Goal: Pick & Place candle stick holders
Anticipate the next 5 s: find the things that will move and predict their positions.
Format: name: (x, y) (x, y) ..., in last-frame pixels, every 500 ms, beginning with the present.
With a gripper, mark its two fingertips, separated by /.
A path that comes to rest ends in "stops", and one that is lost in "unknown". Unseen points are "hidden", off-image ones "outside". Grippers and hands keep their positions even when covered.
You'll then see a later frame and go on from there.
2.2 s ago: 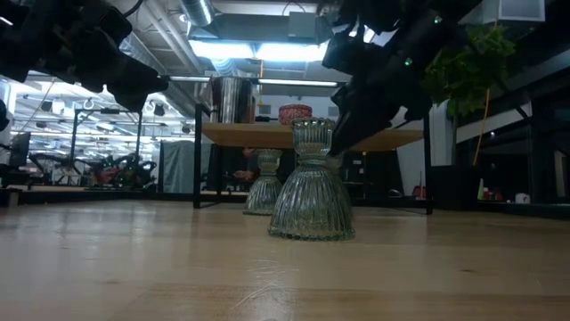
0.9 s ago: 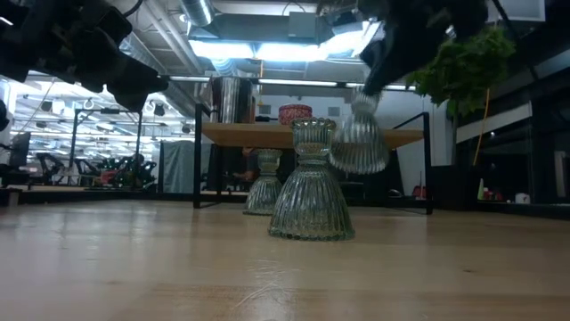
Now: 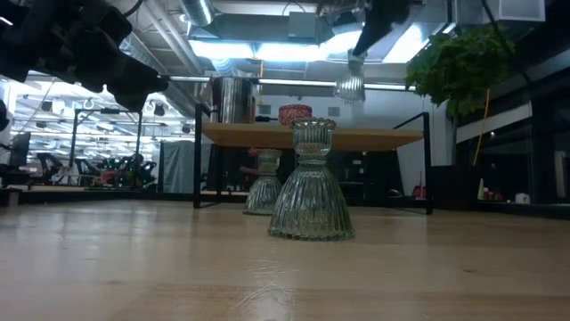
ribbed glass candlestick holder: (351, 77) (351, 95) (353, 112) (351, 119) stops
robot's right gripper: (357, 49)/(357, 49) (355, 74)/(355, 73) (356, 92)/(356, 92) (352, 103)/(352, 102) (350, 102)/(351, 101) (348, 95)/(349, 94) (358, 37)/(356, 46) outside outside/(334, 1) (322, 41)/(304, 58) (318, 96)/(308, 104)

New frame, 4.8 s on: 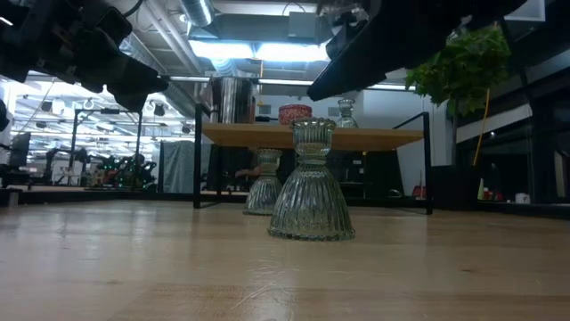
ribbed glass candlestick holder: (312, 179) (325, 180) (346, 182) (368, 183) (383, 184) (382, 183) (381, 183) (410, 166) (421, 139) (406, 87) (363, 35)
robot's right gripper: (322, 71)/(310, 83) (312, 121)/(303, 123) (331, 135)/(327, 135) (381, 137)/(378, 137) (392, 141)/(388, 141) (381, 136)/(378, 136) (381, 136)/(378, 136) (401, 102)/(399, 103) (414, 81)/(413, 82) (413, 41)/(413, 42) outside

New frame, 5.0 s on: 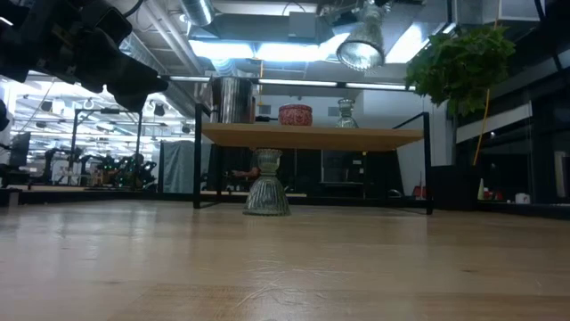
ribbed glass candlestick holder: (363, 35) (356, 59) (354, 93) (356, 111) stops
robot's right gripper: outside (371, 24)/(371, 24) (358, 71)/(358, 71) (361, 85)/(361, 84) (363, 87)/(363, 87) (362, 87)/(362, 87) (361, 88)/(362, 87) (357, 88)/(359, 87) (359, 67)/(361, 68) (371, 29)/(372, 32) (390, 58)/(386, 62)

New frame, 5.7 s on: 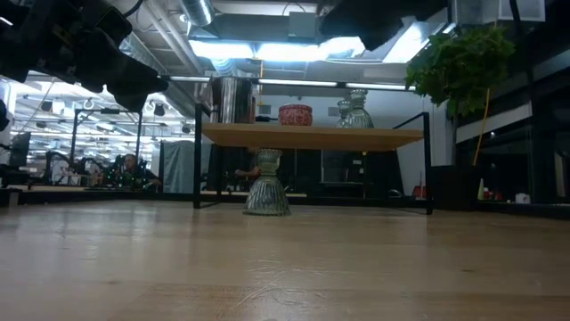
ribbed glass candlestick holder: (266, 183) (266, 183) (266, 183) (267, 183) (268, 183) (287, 181) (319, 180) (326, 181) (325, 182) (321, 182) (318, 182)
robot's right gripper: (326, 12)/(322, 19) (273, 35)/(269, 51) (254, 82)/(256, 77) (264, 143)/(268, 133) (269, 155)/(271, 146) (277, 145)/(277, 144) (317, 129)/(317, 128) (332, 120)/(332, 119) (325, 134)/(324, 133) (326, 139)/(323, 134) (323, 147)/(320, 145)

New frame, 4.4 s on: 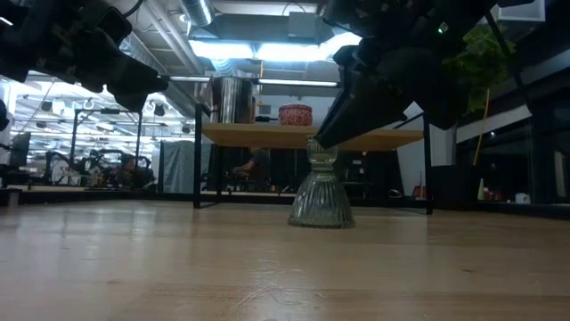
ribbed glass candlestick holder: (322, 182) (319, 182) (327, 183) (345, 184) (379, 175) (406, 141) (379, 96) (374, 88) (376, 96) (373, 101) (369, 106)
robot's right gripper: (326, 139)/(324, 135) (323, 147)/(320, 144) (329, 151)/(328, 151) (352, 142)/(351, 142) (379, 133)/(377, 134) (407, 86)/(406, 87) (391, 64)/(390, 65) (380, 46)/(380, 46) (380, 74)/(380, 74) (374, 77)/(374, 77) (370, 79)/(370, 79)

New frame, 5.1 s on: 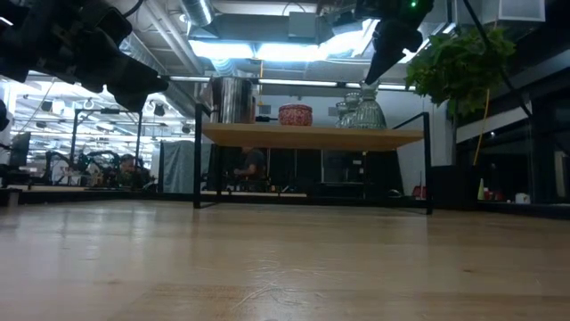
robot's right gripper: (370, 79)/(370, 79) (366, 78)/(366, 77) (366, 78)/(366, 78) (367, 80)/(367, 79) (367, 79)/(367, 79) (367, 79)/(367, 79) (368, 79)/(368, 79) (365, 79)/(365, 78) (364, 59)/(364, 59) (377, 15)/(377, 15) (430, 5)/(429, 5)

